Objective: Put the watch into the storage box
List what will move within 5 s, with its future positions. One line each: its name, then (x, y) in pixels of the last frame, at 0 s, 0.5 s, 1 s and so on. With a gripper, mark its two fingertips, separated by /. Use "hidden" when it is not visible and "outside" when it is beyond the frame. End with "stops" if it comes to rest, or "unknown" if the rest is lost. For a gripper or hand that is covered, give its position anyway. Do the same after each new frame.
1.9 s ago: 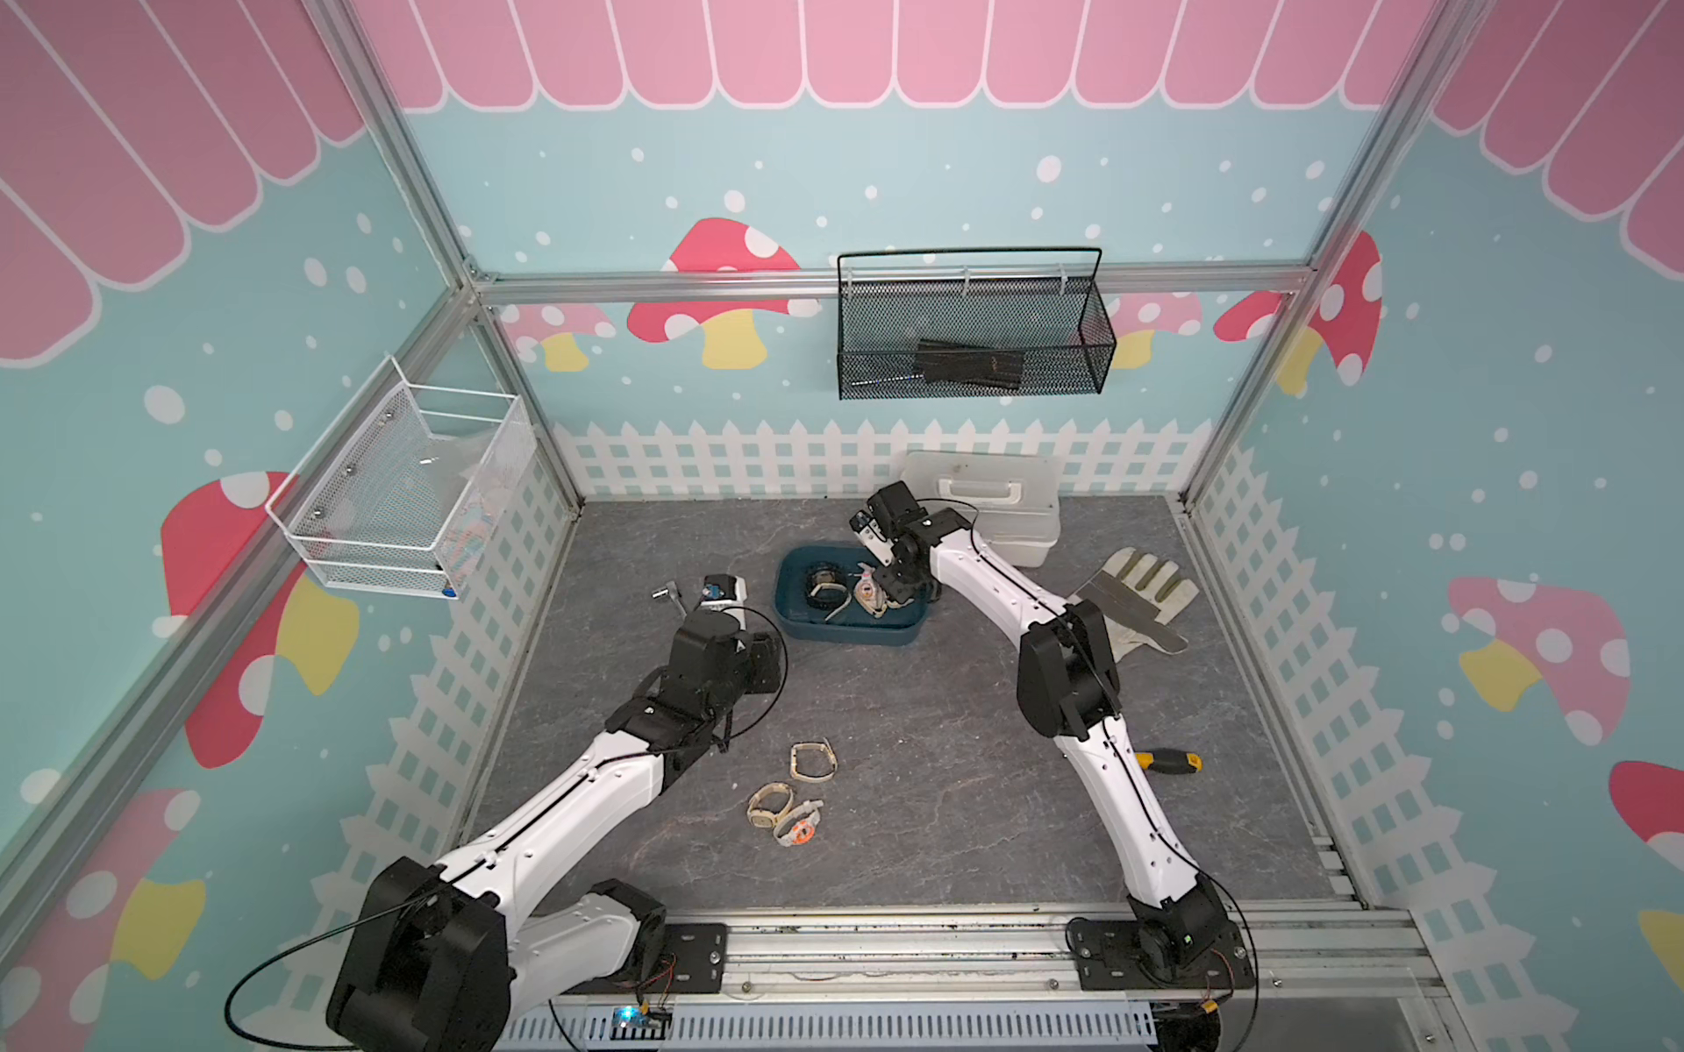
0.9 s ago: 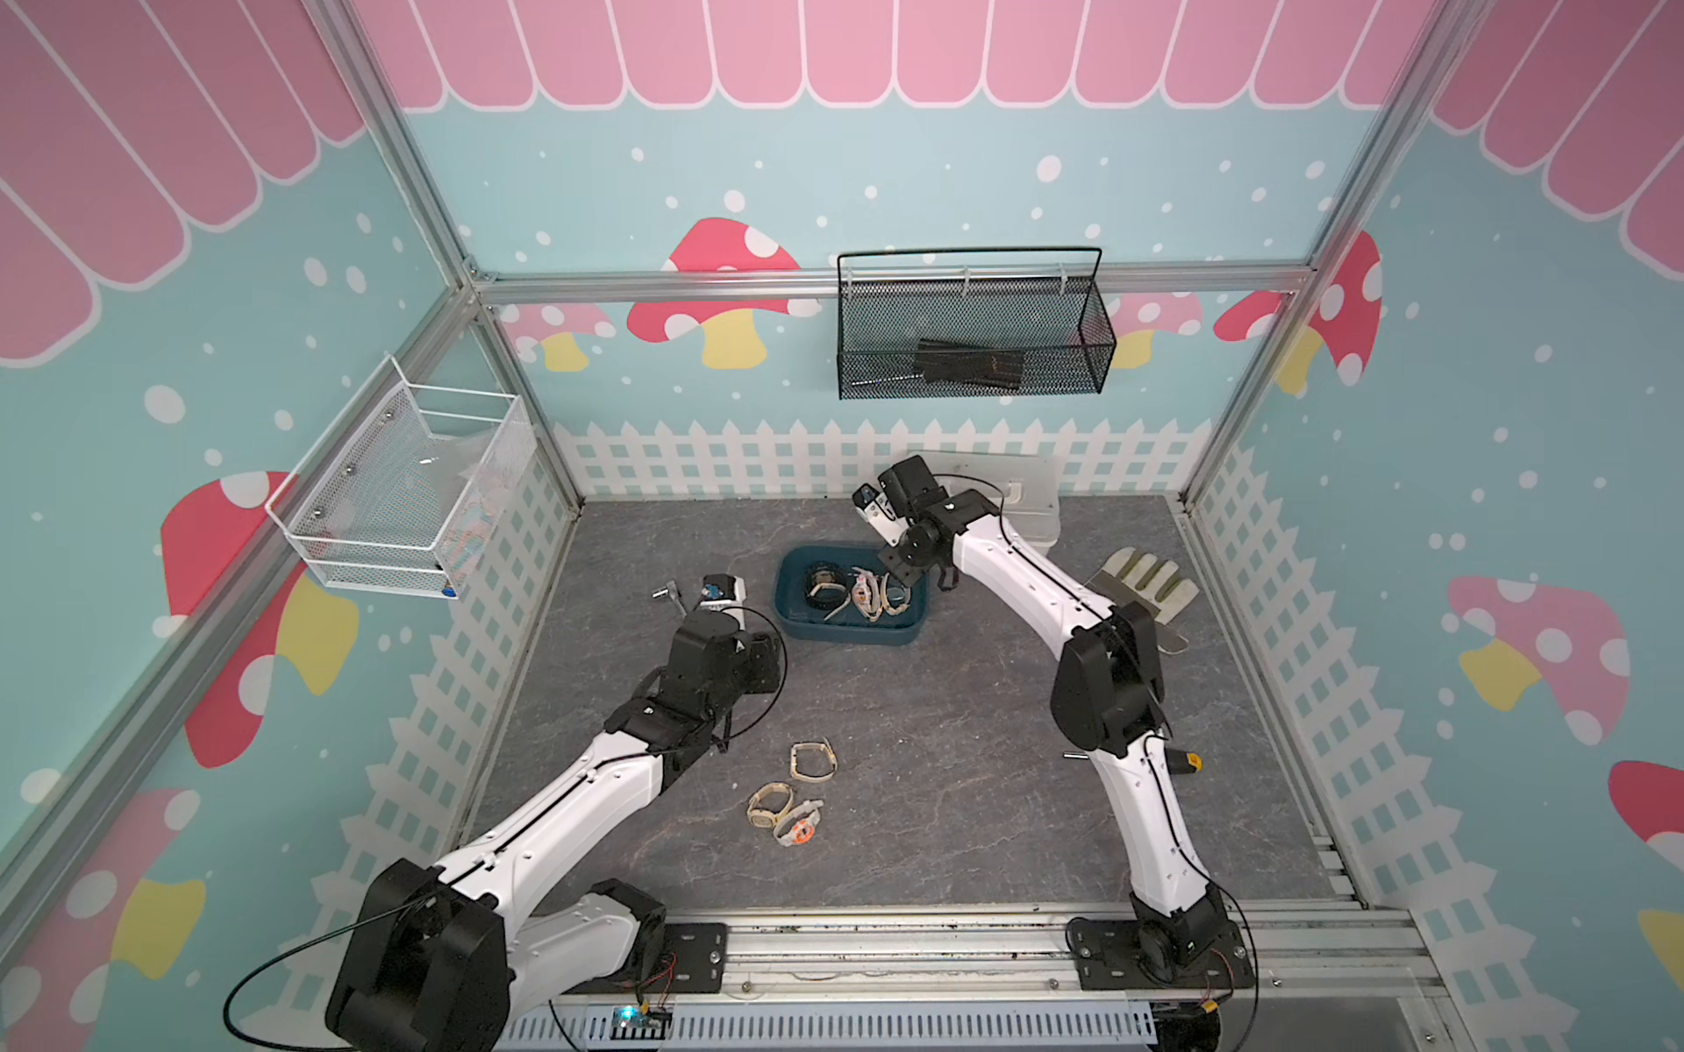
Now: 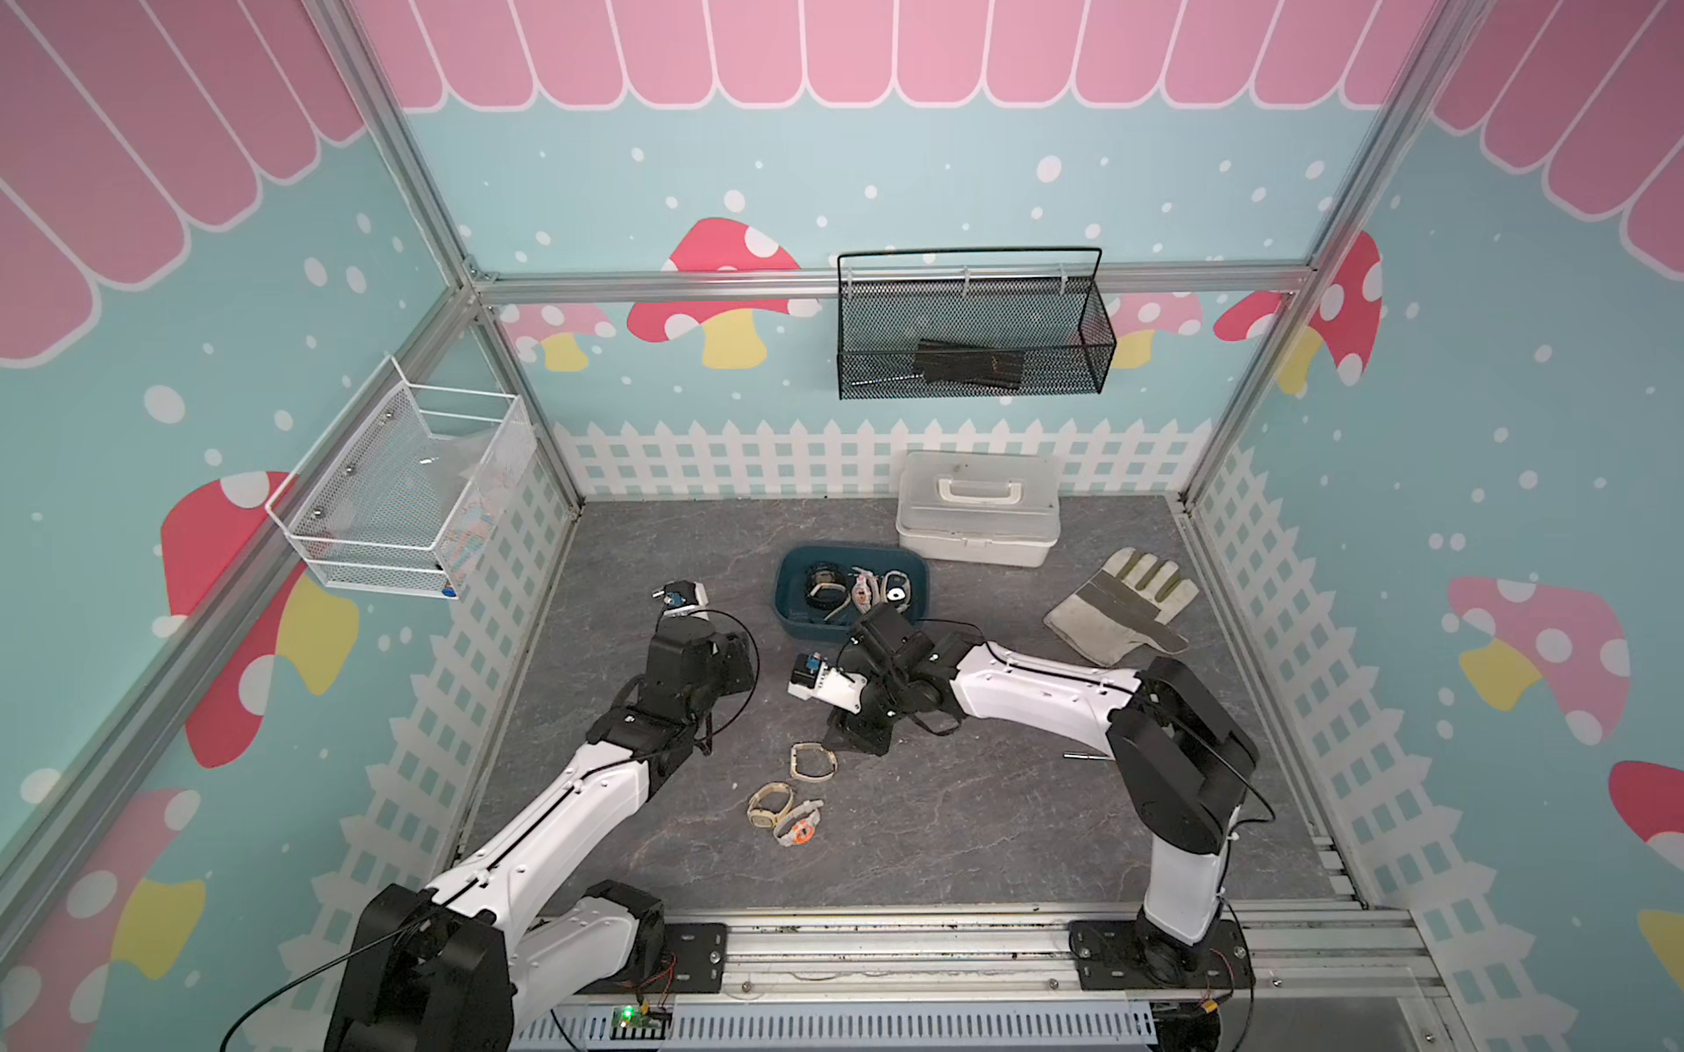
thin beige watch: (813, 763) (813, 763) (813, 763) (813, 763) (813, 763) (813, 763) hidden (839, 589) (842, 586) hidden hidden
robot's right gripper: (826, 746)/(831, 726) (807, 759)/(812, 739) (802, 756)/(807, 736) (807, 782)/(811, 760) (812, 781)/(816, 758) (810, 774)/(811, 769) (814, 749)/(814, 748) (837, 597)/(838, 596) (840, 581)/(841, 580) (844, 595)/(846, 592) (843, 604)/(853, 592)

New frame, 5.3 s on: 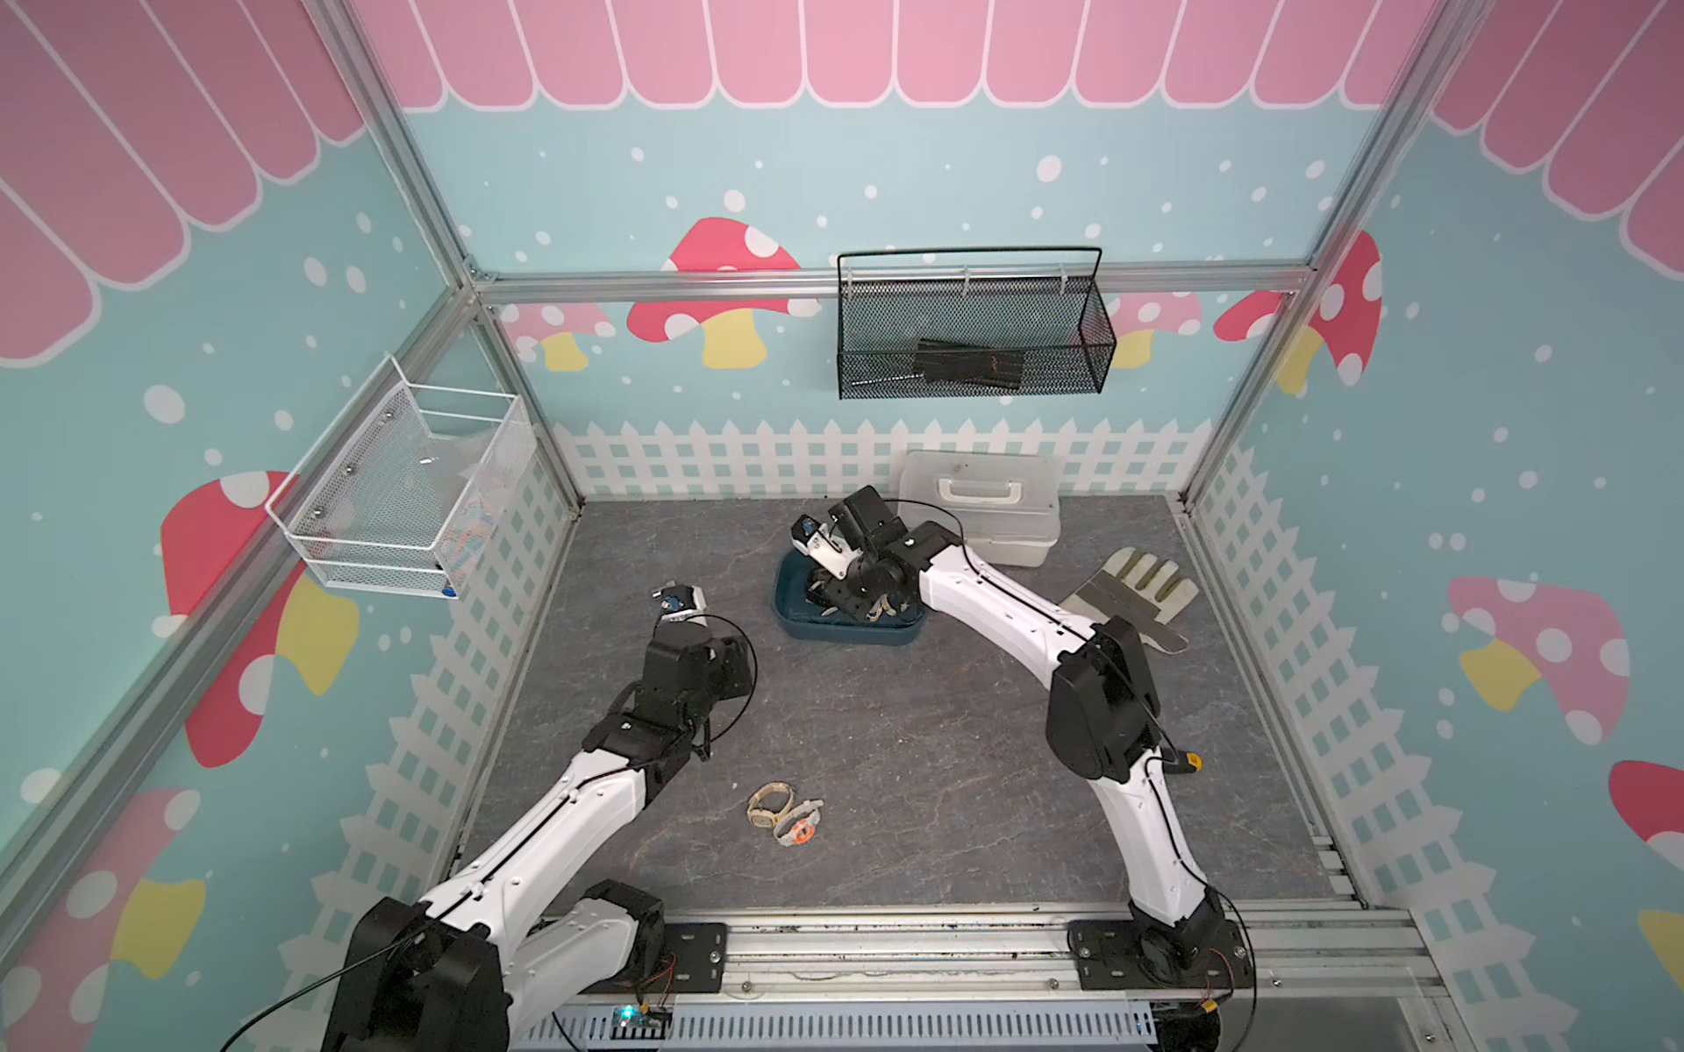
tan watch: (768, 805) (768, 805) (768, 805) (768, 805) (768, 805) (771, 804) (786, 760) (804, 621) hidden hidden hidden
robot's left gripper: (717, 647)/(743, 641) (717, 647)/(743, 641) (704, 650)/(731, 643) (665, 650)/(692, 639) (669, 648)/(696, 636) (671, 646)/(698, 635) (671, 648)/(698, 637) (676, 650)/(703, 639) stops
robot's right gripper: (835, 594)/(846, 579) (817, 672)/(826, 652) (788, 777)/(791, 754) (769, 819)/(772, 795) (758, 827)/(761, 805) (763, 820)/(763, 814) (775, 783)/(776, 777) (801, 603)/(803, 599) (786, 581)/(788, 578) (790, 595)/(793, 592) (792, 607)/(797, 601)

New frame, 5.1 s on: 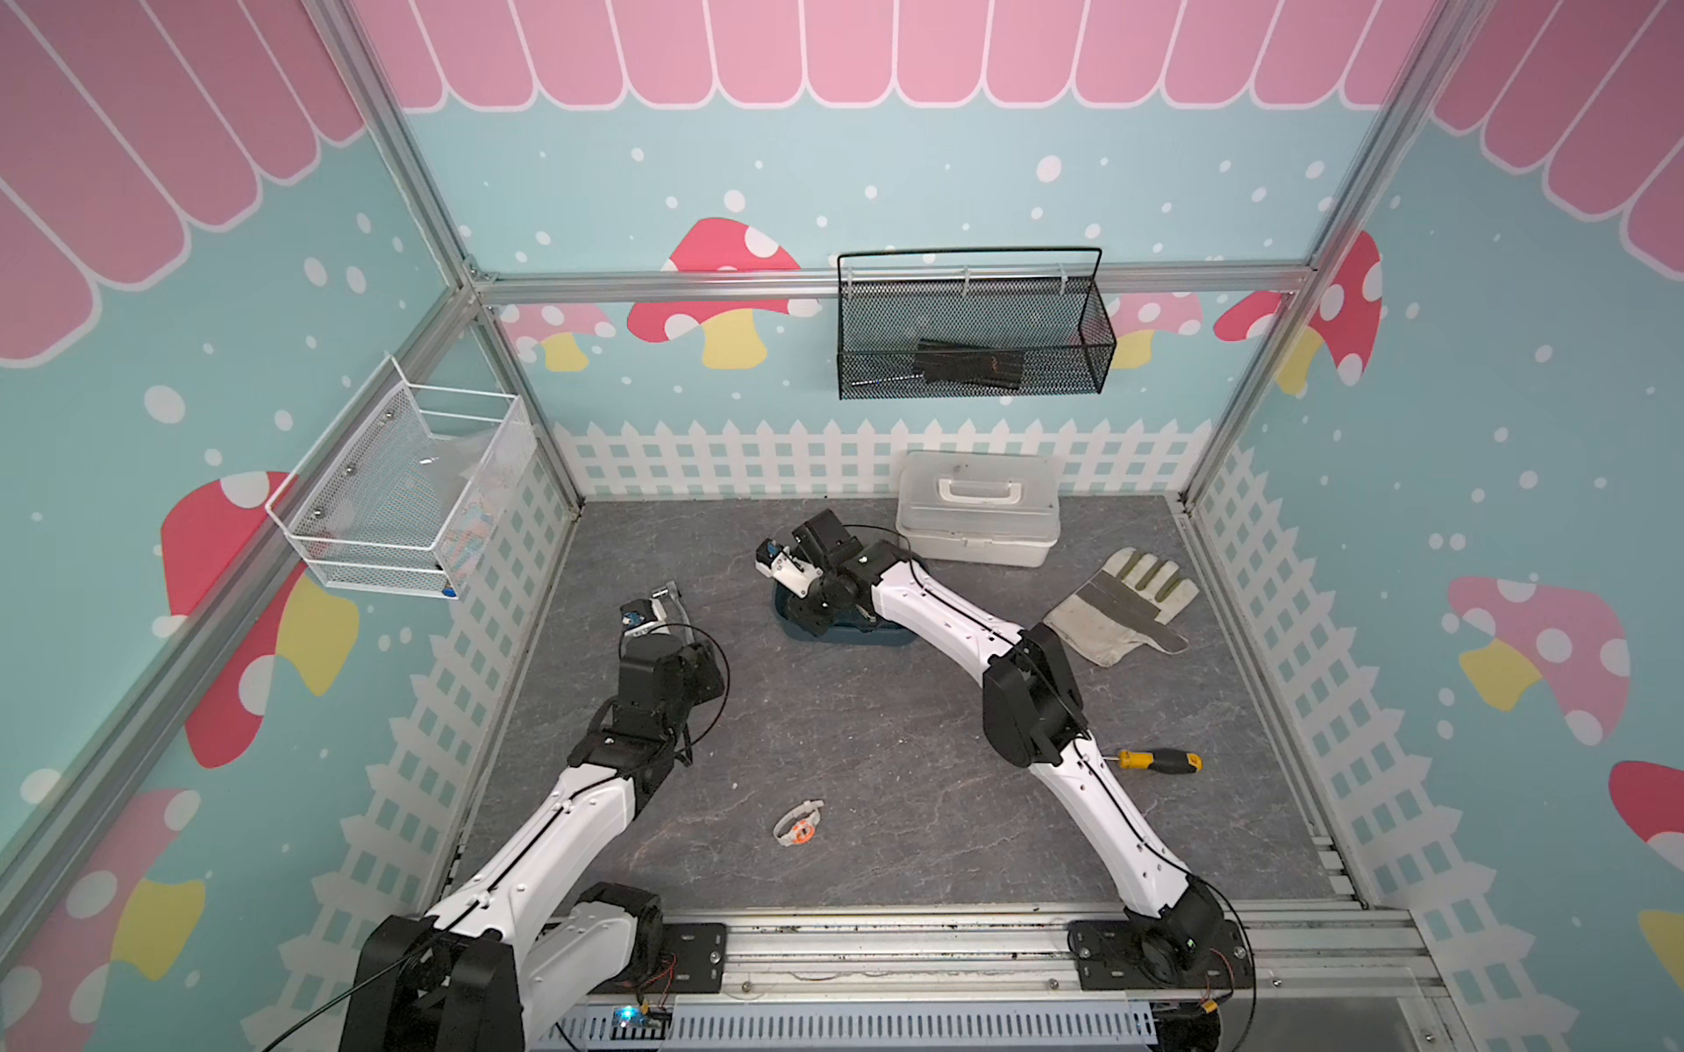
watch with orange face: (797, 823) (797, 823) (797, 823) (797, 823) (796, 824) (795, 827) (795, 823) (818, 646) hidden hidden (874, 592)
robot's right gripper: (795, 614)/(800, 607) (802, 589)/(809, 579) (832, 729)/(835, 713) (810, 835)/(809, 810) (797, 844)/(796, 818) (795, 841)/(794, 820) (794, 835)/(794, 828) (815, 646)/(818, 640) (870, 599)/(874, 595) (878, 601)/(882, 598) (878, 616)/(889, 607)

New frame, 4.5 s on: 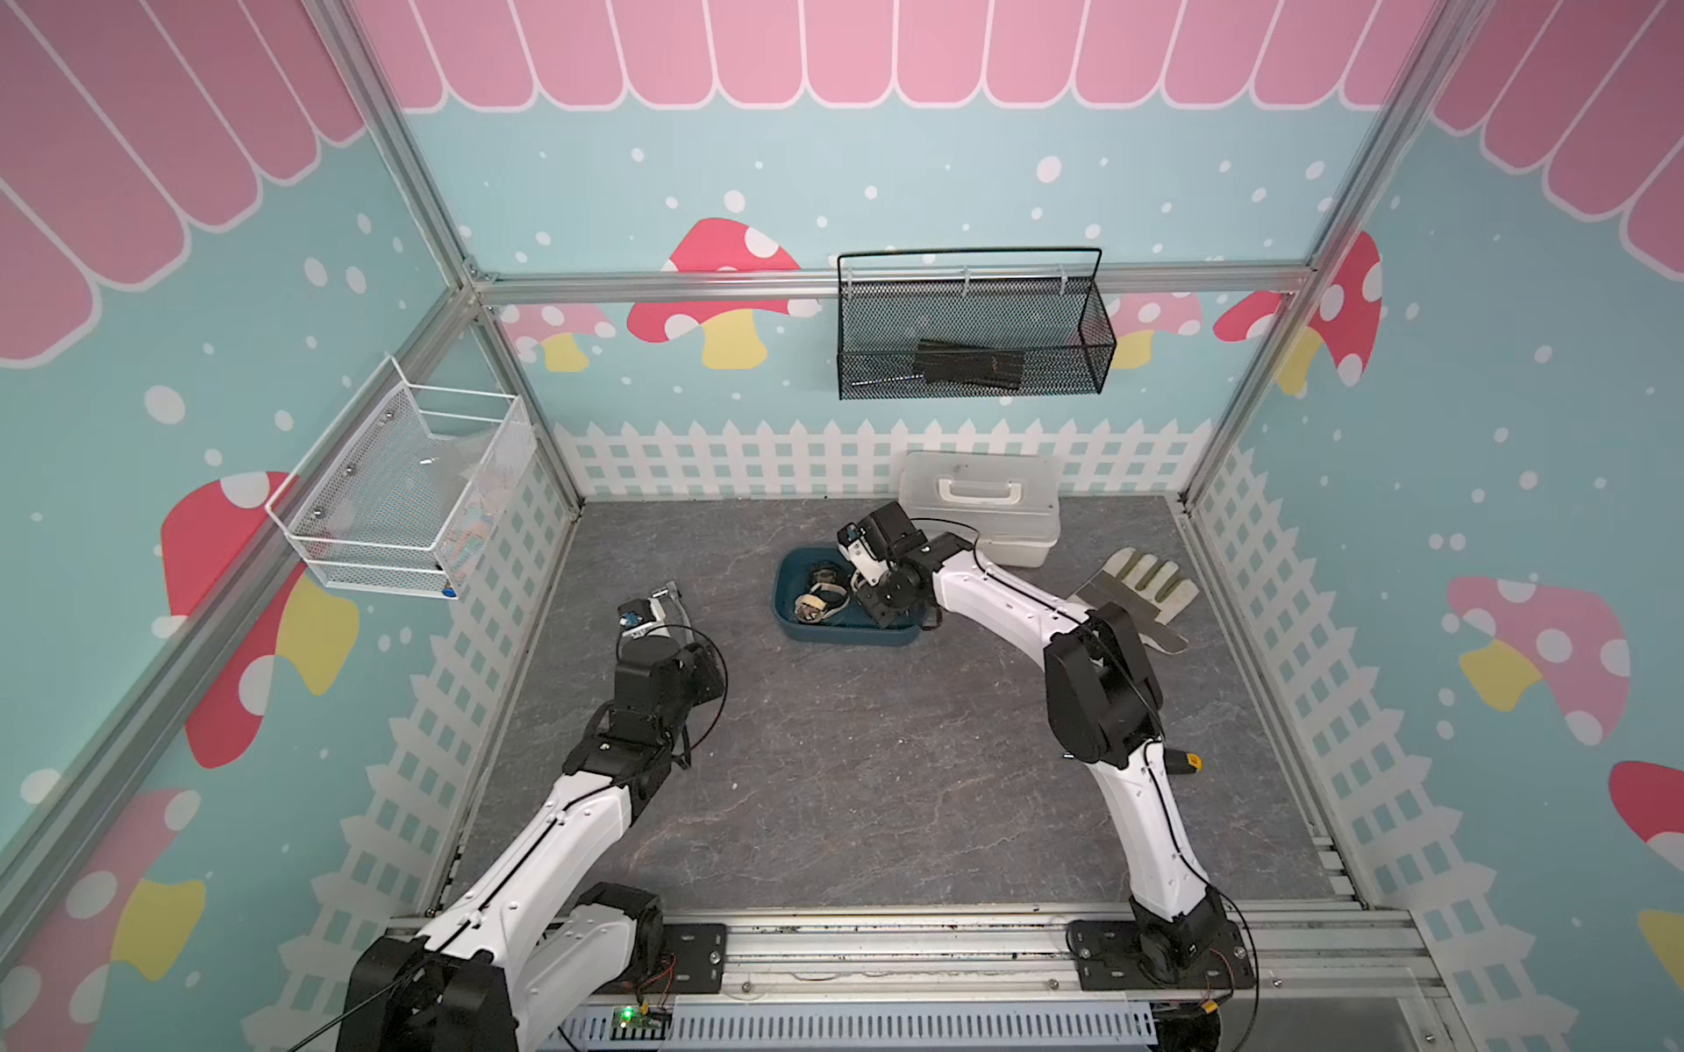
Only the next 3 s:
robot's left gripper: (683, 653)/(710, 643) (683, 654)/(710, 644) (681, 645)/(712, 633) (627, 630)/(683, 610) (626, 641)/(688, 625) (642, 637)/(702, 628) (647, 625)/(707, 618)
robot's right gripper: (878, 601)/(882, 597) (878, 615)/(888, 606) (877, 594)/(900, 576) (951, 611)/(1010, 575) (1061, 645)/(1132, 630) (1064, 648)/(1129, 635) (1076, 639)/(1143, 633)

